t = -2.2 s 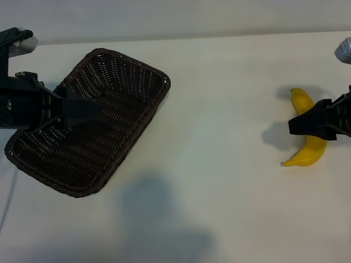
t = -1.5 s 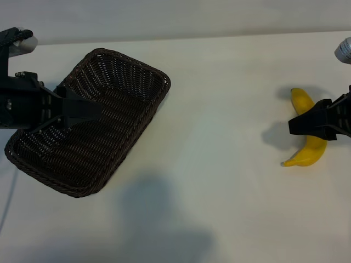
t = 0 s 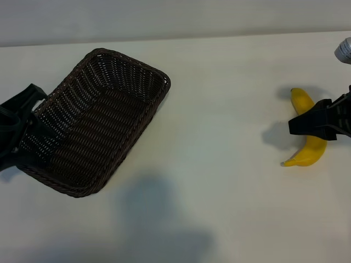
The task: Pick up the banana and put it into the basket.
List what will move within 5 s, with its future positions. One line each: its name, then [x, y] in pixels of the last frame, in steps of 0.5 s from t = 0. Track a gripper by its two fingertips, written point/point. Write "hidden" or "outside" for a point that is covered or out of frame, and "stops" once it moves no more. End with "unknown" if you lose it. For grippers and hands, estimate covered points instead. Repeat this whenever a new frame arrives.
dark brown wicker basket: [89, 122] [89, 122] [89, 122] [89, 122] [89, 122] [89, 122] [89, 122] [89, 121] [89, 120] [101, 116] [120, 110]
robot's left gripper: [31, 154]/[51, 132] [28, 186]/[49, 160] [17, 185]/[37, 160] [20, 184]/[40, 161] [26, 184]/[45, 162] [34, 183]/[52, 163] [39, 182]/[56, 162] [44, 186]/[54, 173] [47, 180]/[53, 171] [48, 168]/[54, 162] [53, 136]/[60, 131]

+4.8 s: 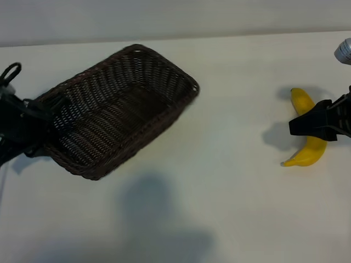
dark brown wicker basket: [115, 112] [126, 109] [137, 106] [149, 108] [163, 113] [176, 119] [183, 121] stops
robot's left gripper: [56, 152]/[62, 147] [50, 115]/[57, 111] [63, 112]/[70, 110] [98, 117]/[104, 116] [116, 121]/[122, 120] [121, 120]/[127, 120] [119, 121]/[130, 119] [113, 125]/[134, 120] [93, 91]/[116, 89] [60, 41]/[86, 41] [5, 38]/[33, 37]

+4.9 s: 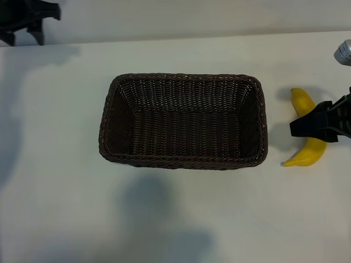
robot's left gripper: [13, 39]/[41, 39] outside/[10, 30] outside outside outside outside outside stops
robot's right gripper: [295, 130]/[315, 129] [295, 130]/[315, 129] [295, 130]/[315, 129] [295, 130]/[315, 129] [295, 130]/[315, 129] [295, 131]/[315, 129] [295, 127]/[316, 126] [309, 88]/[332, 89] [320, 99]/[350, 96] [313, 110]/[342, 108] [305, 115]/[333, 113]

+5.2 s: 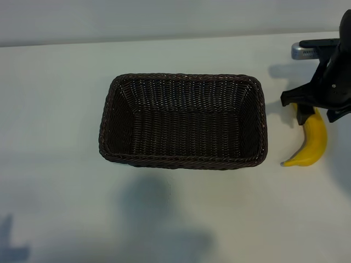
yellow banana: [310, 129] [310, 129] [311, 130] [314, 127] [324, 108] [313, 90] [264, 85] [216, 100] [187, 111] [180, 115] [177, 115]
robot's right gripper: [302, 121]/[329, 118] [301, 129]/[326, 126] [300, 133]/[325, 129] [307, 136]/[325, 133] [318, 114]/[338, 111] [315, 99]/[336, 94] [256, 85]/[275, 78] [212, 109]/[225, 94] [189, 115]/[188, 95] [179, 123]/[178, 105] [177, 122]/[176, 104]

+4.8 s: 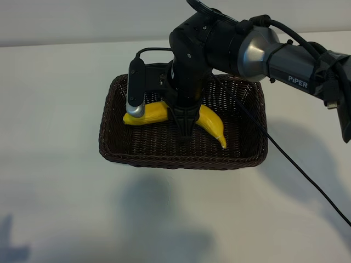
yellow banana: [177, 117] [176, 111] [179, 107] stops
robot's right gripper: [177, 123]/[177, 105] [177, 126]/[177, 101] [188, 131]/[188, 108] [206, 106]/[208, 82] [254, 75]/[267, 55] [309, 62]/[335, 58] [347, 64]/outside outside outside outside outside

